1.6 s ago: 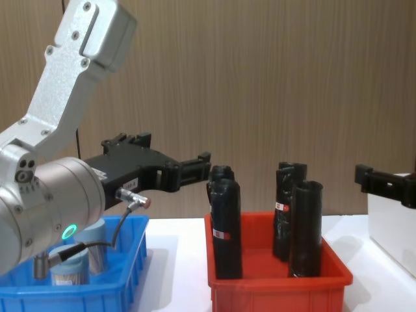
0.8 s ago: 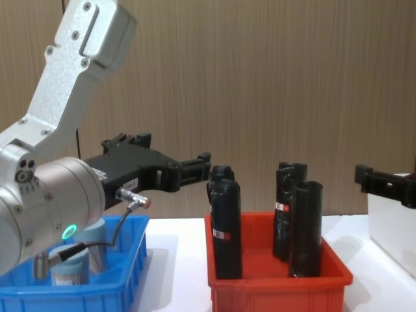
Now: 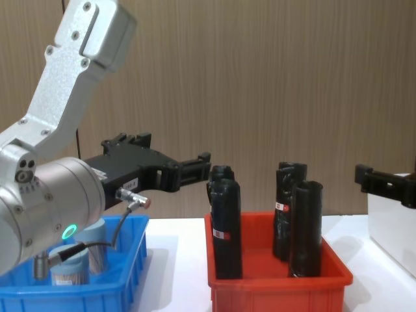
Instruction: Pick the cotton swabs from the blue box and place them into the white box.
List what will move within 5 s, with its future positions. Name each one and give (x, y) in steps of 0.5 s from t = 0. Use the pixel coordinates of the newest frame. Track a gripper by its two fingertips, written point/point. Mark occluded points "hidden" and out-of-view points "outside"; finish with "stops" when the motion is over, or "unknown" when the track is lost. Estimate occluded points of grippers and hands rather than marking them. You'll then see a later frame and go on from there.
cotton swab jar with blue lid: (70, 274) (70, 274) (70, 274) (70, 274) (70, 274) (70, 274) (70, 274) (70, 274) (70, 274) (73, 274) (77, 261)
left gripper: (145, 142)/(205, 165) (132, 149)/(192, 169) (117, 160)/(175, 174) (92, 178)/(150, 185) (66, 197)/(124, 200) (50, 215)/(106, 216) (45, 230)/(99, 230) (49, 242)/(100, 242) (55, 251)/(104, 252) (62, 258)/(101, 260) (67, 246)/(100, 248)

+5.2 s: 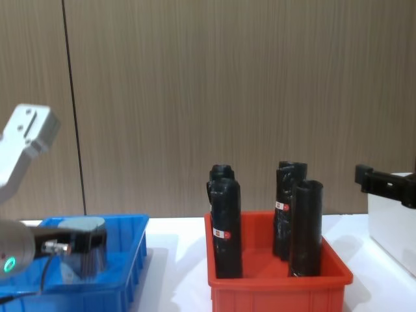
cotton swab jar with blue lid: (79, 252) (114, 210) (157, 175) (207, 162) (224, 159) (237, 156) stops
left gripper: (69, 237)/(102, 238) (105, 193)/(136, 194) (150, 157)/(177, 157) (204, 141)/(228, 141) (225, 138)/(247, 137) (241, 136)/(261, 134) (243, 135)/(263, 134) stops
right gripper: (361, 175)/(415, 165) (361, 175)/(415, 165) (361, 175)/(415, 165) (361, 175)/(415, 165) (361, 175)/(415, 165) (357, 175)/(413, 165) (343, 178)/(400, 166) (320, 179)/(373, 167) (297, 180)/(347, 169) (275, 183)/(322, 171) (257, 187)/(301, 176)

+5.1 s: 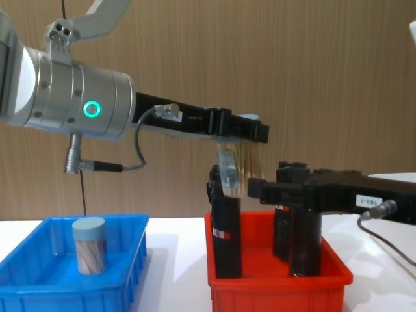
cotton swab jar with blue lid: (240, 156) (240, 156) (240, 156) (240, 156) (237, 156) (233, 156) (228, 155) (253, 157) (287, 160) (320, 162) (365, 156)
left gripper: (244, 135)/(265, 133) (244, 135)/(265, 133) (244, 135)/(265, 133) (244, 135)/(265, 133) (244, 135)/(265, 133) (242, 135)/(263, 133) (226, 134)/(269, 133) (222, 133)/(271, 133) stops
right gripper: (254, 188)/(297, 177) (240, 191)/(284, 178) (235, 187)/(278, 175) (228, 182)/(272, 170) (219, 181)/(251, 171) (214, 180)/(239, 172) (208, 179)/(232, 171) (233, 180)/(258, 173) (266, 182)/(293, 175) (299, 184)/(328, 177) (345, 175)/(374, 170)

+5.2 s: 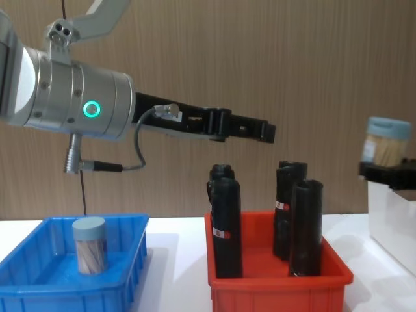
cotton swab jar with blue lid: (384, 152) (415, 150) hidden hidden hidden hidden hidden hidden hidden hidden hidden
left gripper: (222, 133)/(270, 133) (222, 133)/(270, 133) (222, 133)/(270, 133) (222, 133)/(270, 133) (222, 134)/(270, 134) (214, 138)/(264, 140) (189, 145)/(242, 158) (165, 144)/(221, 165) (149, 142)/(209, 166) (145, 142)/(206, 165) (145, 142)/(205, 165)
right gripper: (364, 171)/(394, 166) (411, 172)/(415, 167) outside outside outside outside outside (402, 190)/(415, 180) (379, 183)/(415, 173) (364, 177)/(415, 167) (358, 176)/(414, 166)

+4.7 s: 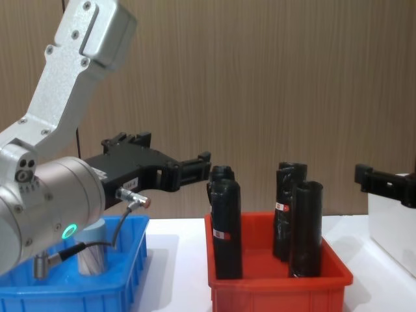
black garbage bag roll: (306, 233) (306, 233) (306, 233) (306, 233) (306, 233) (306, 233) (306, 233) (306, 233) (306, 232) (303, 216) (325, 176)
right gripper: (361, 175)/(415, 165) (356, 177)/(413, 166) (348, 182)/(404, 170) (330, 191)/(381, 179) (312, 195)/(358, 186) (299, 196)/(340, 189) (292, 197)/(328, 190) (287, 199)/(317, 193) (288, 202)/(311, 197) (287, 184)/(310, 179) (309, 142)/(334, 138)

